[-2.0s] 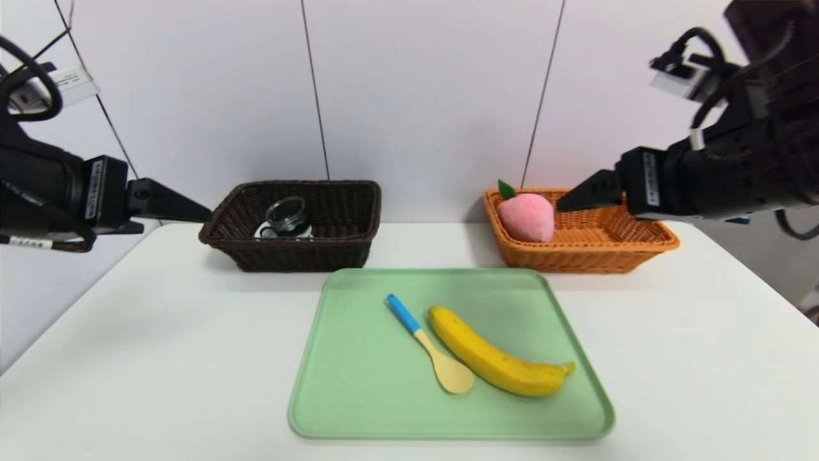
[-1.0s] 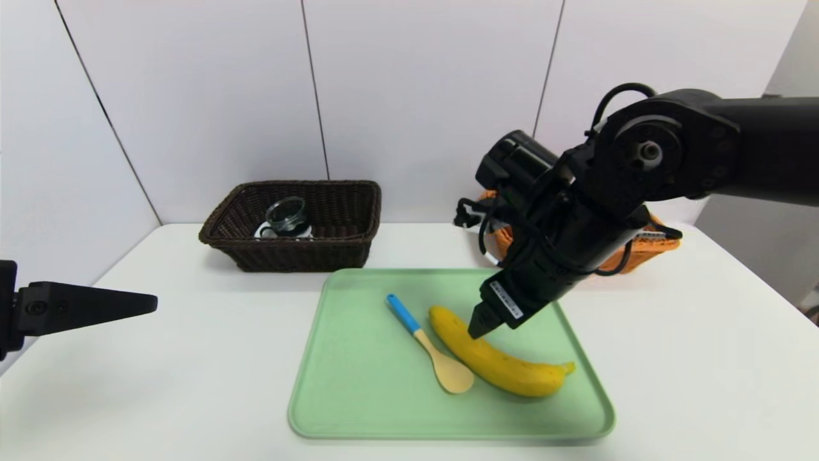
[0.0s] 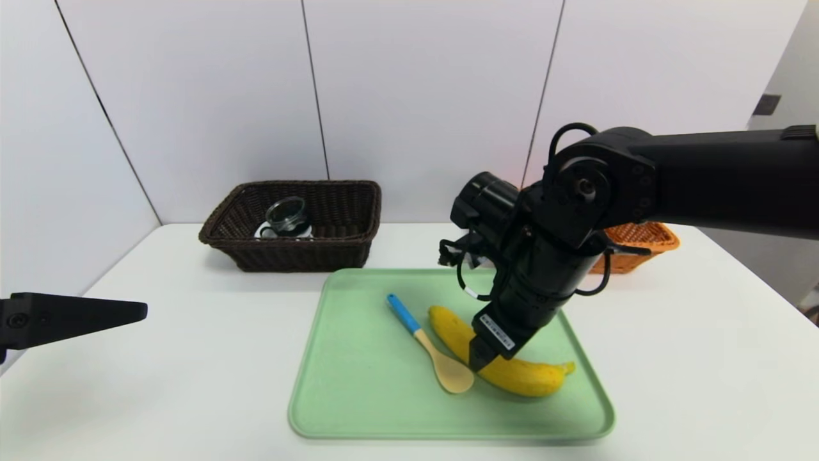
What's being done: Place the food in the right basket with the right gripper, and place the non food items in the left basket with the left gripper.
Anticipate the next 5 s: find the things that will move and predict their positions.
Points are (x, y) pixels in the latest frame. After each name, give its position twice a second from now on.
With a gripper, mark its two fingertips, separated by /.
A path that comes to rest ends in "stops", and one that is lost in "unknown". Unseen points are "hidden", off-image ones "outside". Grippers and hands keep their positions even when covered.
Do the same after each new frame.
yellow banana: (495, 361) (495, 361) (495, 361) (495, 361) (495, 361) (495, 361) (509, 360) (502, 332) (463, 245) (502, 208) (553, 179)
robot's left gripper: (70, 308)/(140, 305) (68, 308)/(138, 304) (68, 306)/(138, 302) (70, 301)/(140, 297) (71, 302)/(141, 298) (71, 301)/(141, 296) (73, 300)/(143, 296) (74, 300)/(144, 295) (74, 302)/(144, 298) (73, 313)/(143, 310) (72, 324)/(143, 323)
robot's right gripper: (480, 368)/(525, 321) (493, 385)/(534, 333) (494, 393)/(532, 338) (493, 395)/(529, 339) (491, 398)/(527, 341) (489, 394)/(521, 345) (501, 378)/(511, 364) (490, 354)/(502, 342) (449, 260)/(464, 256) (482, 182)/(496, 186) (542, 156)/(553, 166)

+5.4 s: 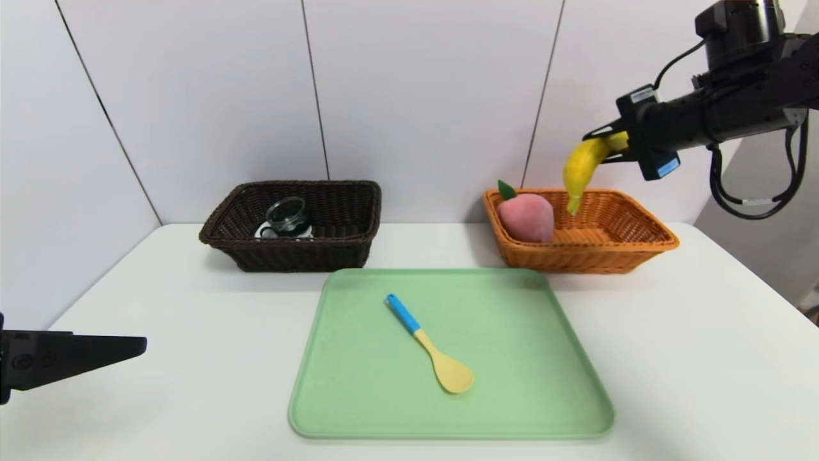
yellow banana: (594, 156) (597, 178) (594, 195) (596, 201) (593, 206) (577, 222) stops
robot's left gripper: (69, 336)/(140, 337) (71, 343)/(142, 345) (73, 346)/(144, 349) (75, 346)/(145, 350) (73, 345)/(143, 349) (71, 346)/(141, 350) (80, 290)/(148, 288) (77, 266)/(150, 261) (87, 269)/(159, 264) (112, 278)/(182, 278) (172, 260)/(249, 247)
robot's right gripper: (589, 142)/(595, 156) (594, 163)/(597, 177) (594, 182)/(597, 196) (594, 188)/(597, 201) (595, 190)/(598, 203) (593, 180)/(600, 213) (577, 141)/(591, 191) (533, 92)/(567, 150) (510, 133)/(561, 150) (508, 168)/(558, 157) (524, 170)/(585, 155)

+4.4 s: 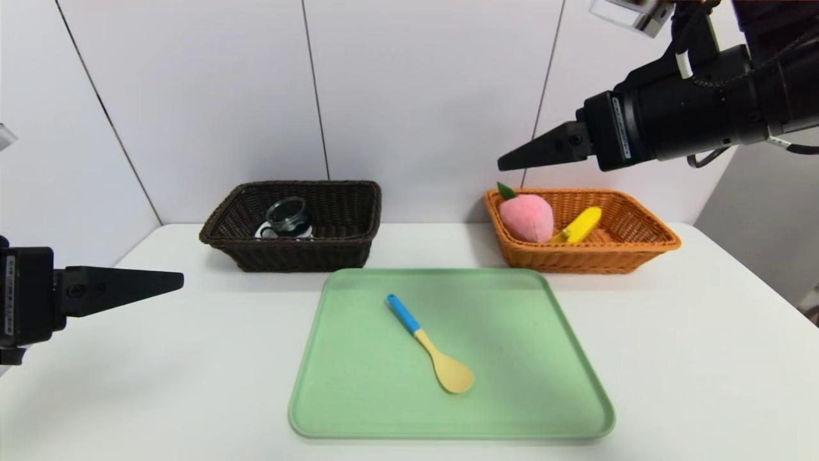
robot's left gripper: (105, 275)/(175, 274) (155, 264)/(229, 251) (245, 246)/(325, 238) (288, 254)/(367, 258) (326, 270)/(405, 265) (364, 288)/(437, 273) (378, 304)/(445, 284) (382, 321)/(446, 303) (382, 327)/(445, 313) (382, 330)/(445, 318) (383, 332)/(446, 321)
robot's right gripper: (510, 164)/(559, 153) (513, 174)/(570, 158) (570, 169)/(638, 157) (630, 175)/(694, 172) (657, 195)/(723, 195) (663, 202)/(731, 208) (669, 216)/(739, 226) (673, 225)/(743, 234) stops

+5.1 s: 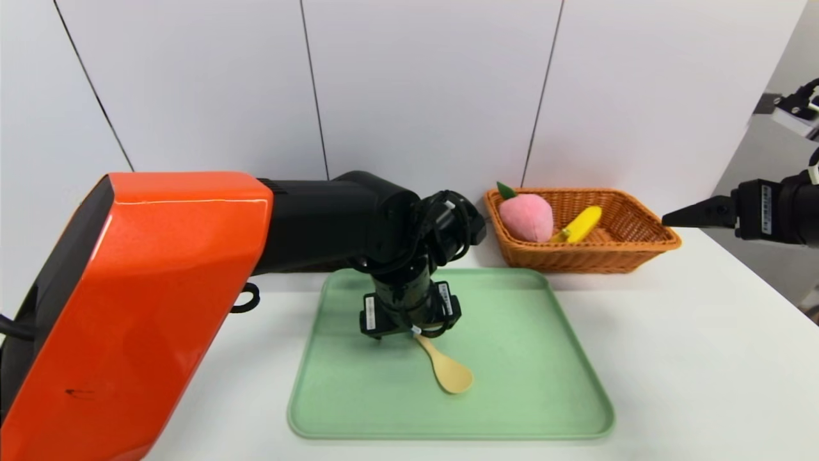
wooden spoon with blue handle: (431, 348) (431, 348) (431, 348) (431, 348) (424, 350) (410, 354) (413, 333) (430, 251) (395, 216) (347, 195) (299, 173)
robot's left gripper: (383, 332)/(446, 322) (383, 334)/(446, 325) (379, 332)/(441, 327) (379, 333)/(441, 328) (399, 331)/(421, 330) (410, 330)/(412, 330) (415, 313)/(417, 313) (441, 242)/(443, 242) (350, 124)/(351, 123) (281, 125)/(282, 125) (282, 145)/(283, 144)
robot's right gripper: (669, 224)/(737, 234) (669, 224)/(737, 234) (670, 224)/(738, 234) (670, 224)/(738, 233) (670, 222)/(738, 232) (671, 222)/(739, 232) (671, 222)/(739, 231) (670, 224)/(738, 234) (667, 224)/(735, 233) (664, 218)/(733, 226) (665, 212)/(734, 217)

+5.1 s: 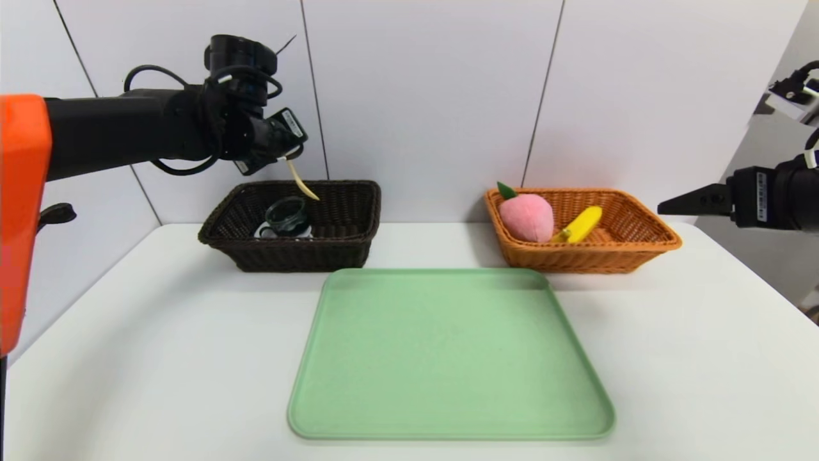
wooden spoon with blue handle: (293, 170) (300, 182) (314, 210) (322, 227) stops
robot's left gripper: (283, 146)/(284, 145) (288, 156)/(289, 155) (292, 171)/(297, 168) (278, 172)/(307, 155) (231, 94)/(284, 83) (124, 104)/(202, 103) outside/(8, 147) outside outside outside outside
robot's right gripper: (665, 212)/(733, 218) (664, 213)/(731, 217) (662, 213)/(729, 217) (662, 214)/(729, 218) (656, 180)/(718, 184) (662, 181)/(720, 152) (762, 265)/outside outside outside outside outside

